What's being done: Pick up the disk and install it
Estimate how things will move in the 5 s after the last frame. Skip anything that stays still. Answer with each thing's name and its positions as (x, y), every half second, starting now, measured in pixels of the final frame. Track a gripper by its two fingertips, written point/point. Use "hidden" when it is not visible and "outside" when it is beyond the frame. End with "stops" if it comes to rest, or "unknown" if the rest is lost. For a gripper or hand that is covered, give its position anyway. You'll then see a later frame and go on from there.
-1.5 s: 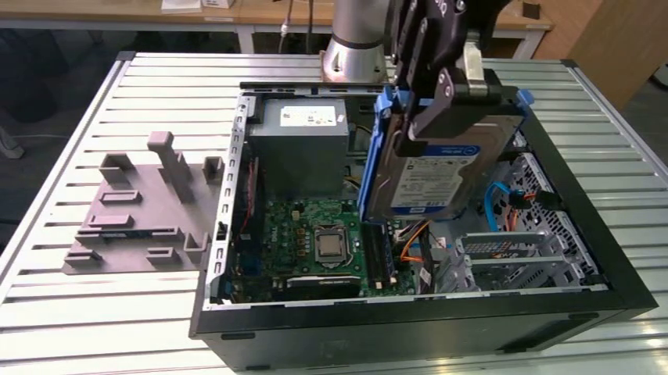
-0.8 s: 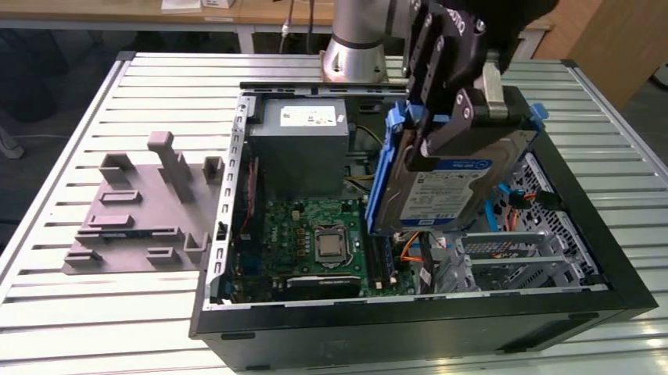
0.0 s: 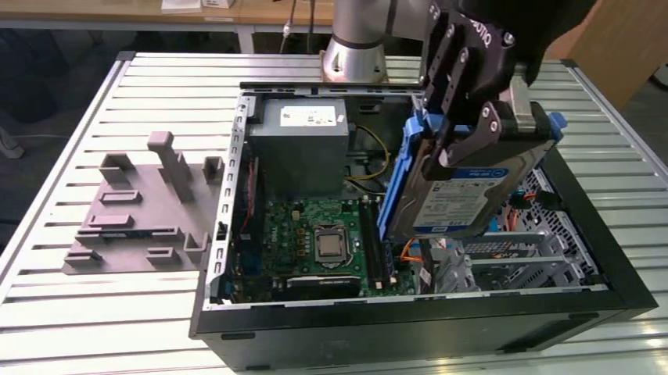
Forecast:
hard disk in blue caddy: (461, 177) (471, 180) (481, 183) (491, 186) (501, 190) (511, 191) (521, 191) (531, 191) (536, 192) (541, 192) (545, 193)
gripper: (428, 149)/(436, 174) (440, 150)/(449, 175) (443, 154)/(452, 179) (455, 159)/(464, 185) (471, 161)/(482, 187) (485, 162)/(497, 187) (497, 163)/(509, 188) (505, 163)/(518, 188) (511, 164)/(524, 189) (516, 165)/(529, 190) (520, 166)/(534, 190)

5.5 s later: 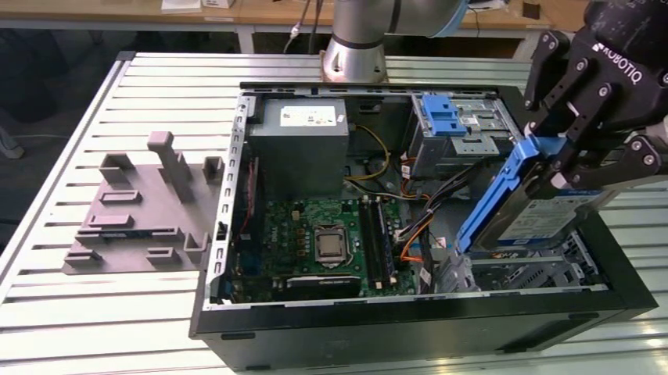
hard disk in blue caddy: (549, 194) (552, 195) (554, 196) (554, 199) (550, 204) (542, 212) (534, 220) (526, 229) (518, 237) (510, 246) (502, 254)
gripper: (525, 166)/(539, 191) (530, 167)/(544, 192) (532, 169)/(546, 193) (531, 171)/(545, 196) (528, 175)/(542, 199) (526, 179)/(539, 203) (523, 183)/(536, 207) (520, 187)/(533, 211) (517, 187)/(532, 218) (515, 194)/(527, 218) (518, 206)/(520, 210)

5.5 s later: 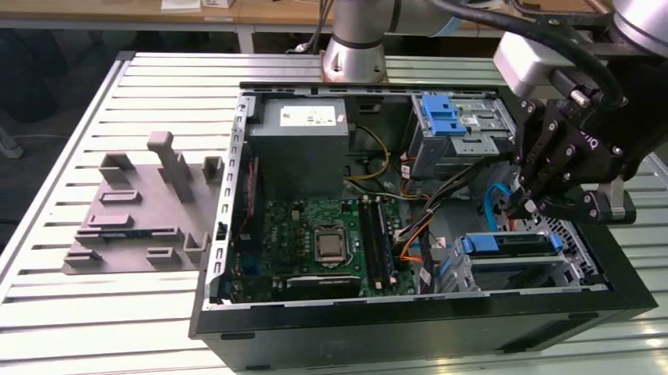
gripper: (517, 212)/(517, 213) (513, 217)/(513, 218) (509, 222)/(509, 222) (508, 223)/(508, 224) (508, 224)/(508, 225) (514, 223)/(514, 224) (523, 222)/(524, 223) (534, 219)/(534, 220) (543, 215)/(544, 215) (549, 210)/(550, 211) (553, 202)/(553, 203)

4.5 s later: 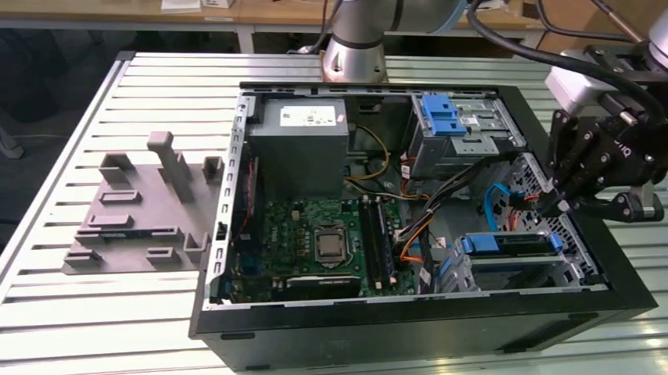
gripper: (549, 210)/(550, 211) (553, 202)/(553, 203) (552, 194)/(553, 195) (546, 186)/(551, 196) (546, 185)/(551, 195) (547, 189)/(552, 199) (547, 192)/(552, 201) (545, 188)/(551, 198) (547, 189)/(553, 199) stops

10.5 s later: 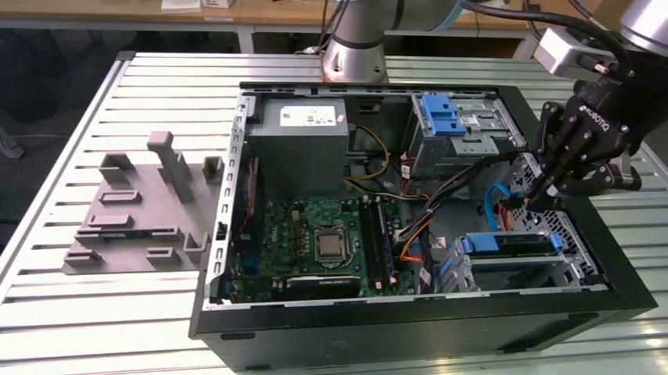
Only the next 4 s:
gripper: (537, 198)/(539, 202) (540, 201)/(542, 205) (543, 201)/(545, 206) (540, 197)/(542, 201) (540, 203)/(542, 207) (540, 209)/(542, 214) (540, 212)/(543, 216) (539, 215)/(541, 220) (539, 221)/(541, 225)

